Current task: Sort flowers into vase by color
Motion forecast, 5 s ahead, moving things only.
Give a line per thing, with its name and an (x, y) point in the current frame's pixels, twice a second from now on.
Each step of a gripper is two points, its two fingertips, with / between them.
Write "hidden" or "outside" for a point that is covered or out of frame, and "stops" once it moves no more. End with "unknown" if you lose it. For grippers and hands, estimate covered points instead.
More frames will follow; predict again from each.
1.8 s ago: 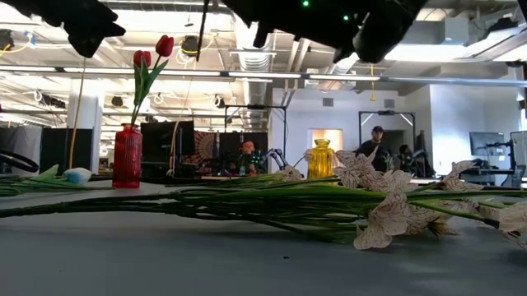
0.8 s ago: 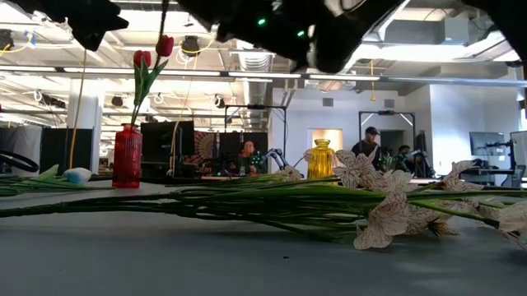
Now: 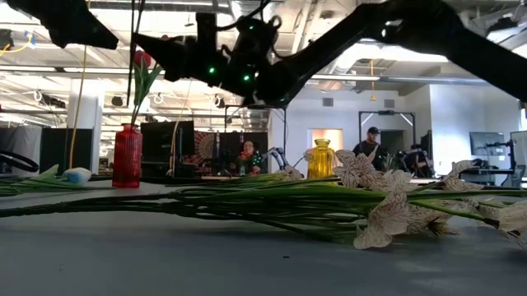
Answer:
robot's left gripper: (117, 48)/(119, 44) (117, 48)/(119, 44) (126, 36)/(125, 31) (127, 35)/(127, 31) (135, 34)/(134, 30) (135, 35)/(135, 32) (135, 34)/(135, 34) (134, 35)/(134, 35) (129, 33)/(129, 33) (134, 33)/(134, 33) (138, 47)/(138, 47)
robot's right gripper: (137, 35)/(137, 35) (133, 33)/(133, 33) (136, 46)/(136, 46) (131, 43)/(131, 43) (130, 42)/(130, 42) (130, 43)/(130, 43) (130, 44)/(132, 45) (132, 35)/(133, 45) (173, 56)/(170, 66) (187, 72)/(183, 83) (185, 71)/(181, 82)

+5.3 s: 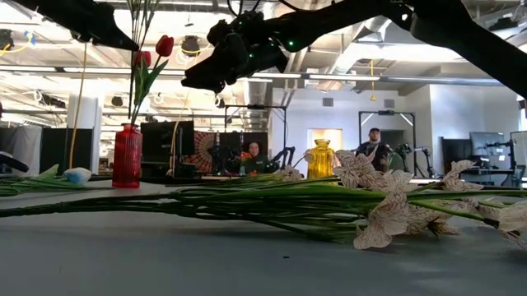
pink flower bunch: (140, 39) (141, 48) (141, 57) (143, 66) (149, 75) (153, 80) stops
robot's left gripper: (139, 50)/(139, 50) (141, 65)/(141, 65) (135, 86)/(135, 86) (129, 102)/(129, 102) (133, 117)/(133, 117) (131, 115)/(134, 116) (130, 98)/(136, 96) (121, 60)/(125, 55) (128, 25)/(128, 16) (123, 29)/(119, 17) (89, 70)/(87, 56)
robot's right gripper: (185, 71)/(181, 82) (186, 72)/(181, 83) (190, 78)/(186, 89) (191, 79)/(186, 90) (197, 83)/(193, 94) (199, 84)/(195, 95) (200, 84)/(196, 95) (200, 84)/(196, 95) (232, 82)/(229, 92) (276, 51)/(272, 70) (281, 33)/(266, 60)

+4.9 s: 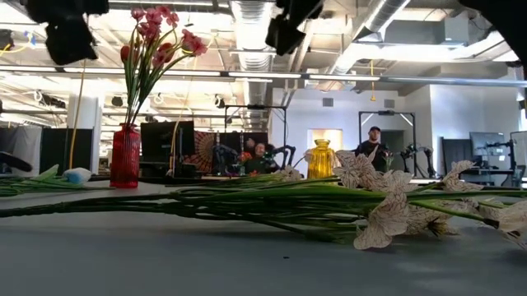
pink flower bunch: (21, 186) (21, 186) (21, 186) (21, 186) (21, 186) (23, 179) (30, 152) (31, 134) (40, 132) (51, 133) hidden
robot's left gripper: (94, 59)/(91, 45) (91, 78)/(90, 67) (53, 128)/(55, 118) (54, 166)/(60, 162) (62, 188)/(69, 188) (57, 192)/(59, 192) (89, 151)/(89, 151) (84, 137)/(84, 137) (86, 136)/(86, 136) (135, 97)/(127, 85) (150, 31)/(144, 22)
robot's right gripper: (295, 29)/(283, 57) (160, 29)/(151, 38) (103, 120)/(101, 114) (133, 132)/(128, 131) (152, 147)/(145, 147) (164, 157)/(154, 159) (155, 161)/(149, 142) (154, 147)/(150, 125) (155, 141)/(154, 139) (188, 168)/(186, 167) (194, 33)/(191, 35)

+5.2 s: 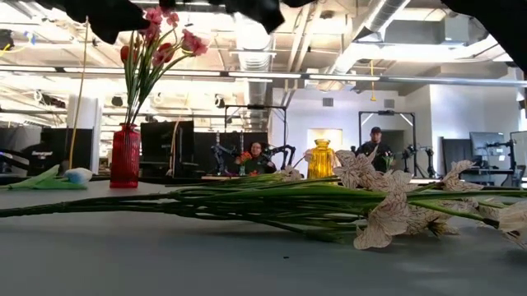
pink flower bunch: hidden hidden hidden hidden (185, 3) (181, 4) (179, 5) (176, 5) (157, 11) (137, 14) (121, 16)
robot's left gripper: (149, 25)/(143, 16) outside (147, 2)/outside outside outside outside outside outside outside (140, 40)/(140, 40) (129, 35)/(129, 35)
robot's right gripper: outside outside outside outside outside outside outside outside (183, 2)/(183, 22) (197, 34)/(196, 50) (199, 42)/(198, 57)

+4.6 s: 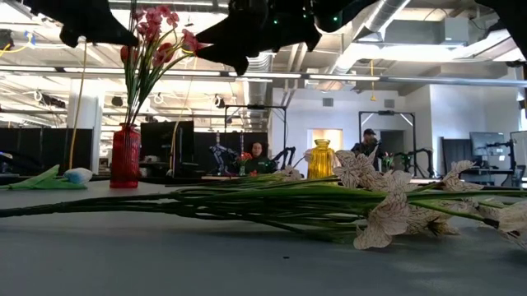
pink flower bunch: (133, 15) (118, 16) (110, 21) (122, 25) (128, 38) (133, 49) (135, 58) (137, 65) (141, 68) (141, 65) (148, 65)
robot's left gripper: (138, 42)/(138, 42) (127, 36)/(127, 36) (117, 53)/(117, 53) (128, 63)/(128, 63) (133, 80)/(133, 80) (135, 97)/(135, 97) (130, 108)/(130, 108) (133, 116)/(133, 116) (135, 121)/(135, 121) (135, 121)/(136, 121) (136, 117)/(139, 117)

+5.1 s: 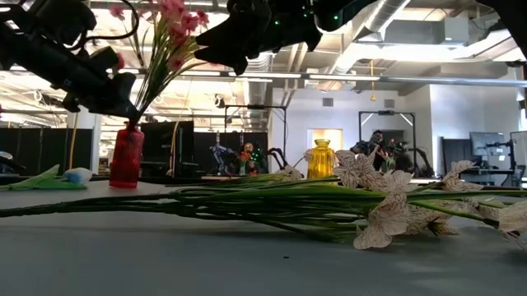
pink flower bunch: (162, 82) (159, 82) (159, 81) (157, 78) (155, 75) (153, 76) stops
pink flower bunch: (150, 65) (151, 65) (149, 63) (147, 61) (146, 59) (148, 65) (149, 65) (147, 68) (144, 75) stops
robot's left gripper: (134, 116)/(139, 116) (129, 119)/(135, 119) (131, 113)/(137, 113) (128, 113)/(135, 113) (126, 109)/(133, 109) (130, 99)/(137, 98) (131, 100)/(138, 100) (127, 104)/(134, 102) (123, 118)/(130, 113) (120, 123)/(126, 115) (111, 116)/(112, 105)
robot's right gripper: (197, 39)/(195, 54) (196, 38)/(195, 54) (192, 34)/(191, 49) (167, 60)/(169, 74) (167, 56)/(169, 69) (162, 53)/(166, 66) (147, 65)/(150, 79) (150, 69)/(153, 83) (151, 70)/(154, 83) (157, 74)/(157, 88) (164, 78)/(163, 91)

